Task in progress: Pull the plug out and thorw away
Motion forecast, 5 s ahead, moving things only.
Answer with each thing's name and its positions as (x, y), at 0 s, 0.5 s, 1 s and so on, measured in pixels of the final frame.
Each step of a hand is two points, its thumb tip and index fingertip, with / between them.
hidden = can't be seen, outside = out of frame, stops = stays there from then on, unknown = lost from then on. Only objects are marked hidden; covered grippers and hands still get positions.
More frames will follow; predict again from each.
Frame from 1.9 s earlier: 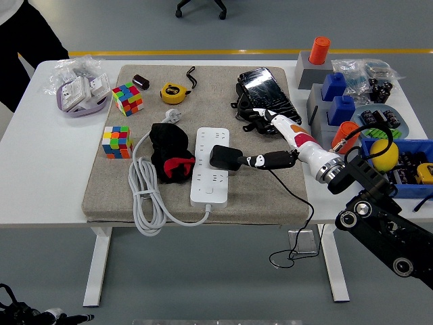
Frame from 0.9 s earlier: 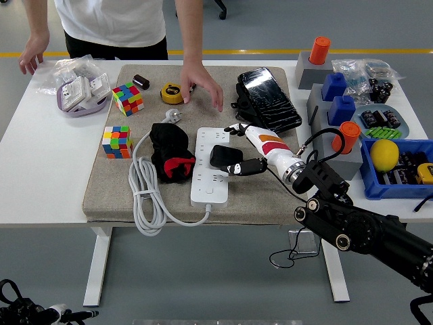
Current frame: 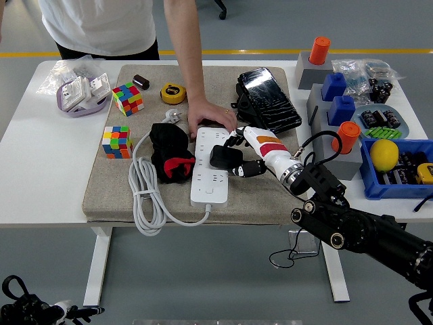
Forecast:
black power adapter plug: (226, 158) (225, 158) (225, 157) (227, 157) (226, 157) (225, 157) (225, 159) (225, 160) (229, 155) (241, 154) (247, 154)
right robot hand: (229, 171)/(225, 145) (230, 170)/(223, 145) (229, 165)/(222, 139) (225, 164)/(221, 139) (212, 167)/(211, 131) (212, 174)/(212, 132) (220, 178)/(215, 143) (224, 175)/(214, 148) (217, 161)/(209, 133) (221, 149)/(215, 121) (221, 174)/(213, 138)

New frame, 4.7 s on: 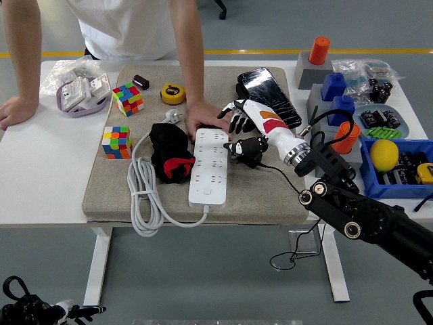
right robot hand: (224, 146)/(219, 117) (219, 192)/(209, 152) (231, 211)/(212, 175) (227, 216)/(207, 186) (223, 216)/(204, 188) (224, 217)/(205, 189) (222, 205)/(202, 174) (225, 164)/(208, 119) (251, 126)/(252, 72) (292, 117)/(299, 78) (315, 113)/(321, 82)
human hand on the left: (3, 128)/(0, 121) (3, 128)/(0, 121) (3, 128)/(0, 121) (3, 128)/(0, 121) (3, 128)/(0, 121) (3, 128)/(0, 121) (4, 113)/(1, 107) outside outside outside outside
human hand on the right: (194, 140)/(229, 134) (194, 140)/(230, 135) (194, 140)/(231, 137) (194, 140)/(231, 137) (194, 140)/(231, 137) (194, 140)/(231, 137) (194, 140)/(231, 136) (194, 118)/(225, 121) (199, 67)/(214, 72) (197, 57)/(204, 63) (198, 57)/(203, 63)

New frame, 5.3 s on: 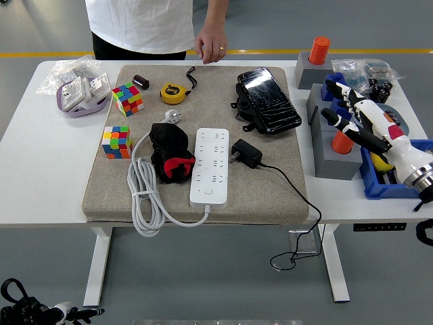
right robot hand: (321, 112)/(326, 81) (325, 106)/(329, 75) (328, 104)/(331, 73) (329, 103)/(332, 73) (333, 101)/(338, 71) (336, 101)/(341, 69) (335, 102)/(341, 71) (322, 115)/(330, 82) (309, 136)/(320, 92) (304, 150)/(316, 99) (303, 153)/(314, 102)
human hand on the right: (201, 58)/(205, 63) (193, 38)/(203, 51) (176, 27)/(184, 28) (75, 24)/(84, 28) outside outside outside outside outside outside outside

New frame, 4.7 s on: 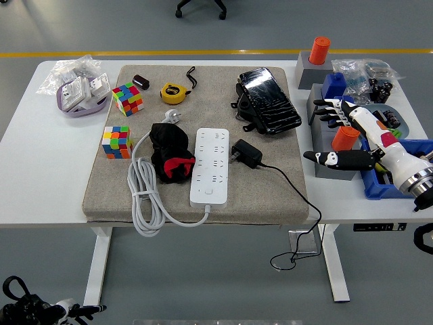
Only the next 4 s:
right robot hand: (304, 154)/(314, 102) (303, 152)/(314, 102) (300, 153)/(309, 103) (296, 155)/(303, 106) (292, 158)/(300, 109) (294, 157)/(302, 108) (297, 156)/(306, 108) (300, 152)/(310, 104) (300, 151)/(311, 104)
left robot hand: (106, 307)/(93, 319) (105, 305)/(91, 317) (99, 303)/(89, 313) (98, 299)/(88, 309) (101, 296)/(90, 307) (103, 302)/(91, 314) (105, 308)/(92, 321) stops

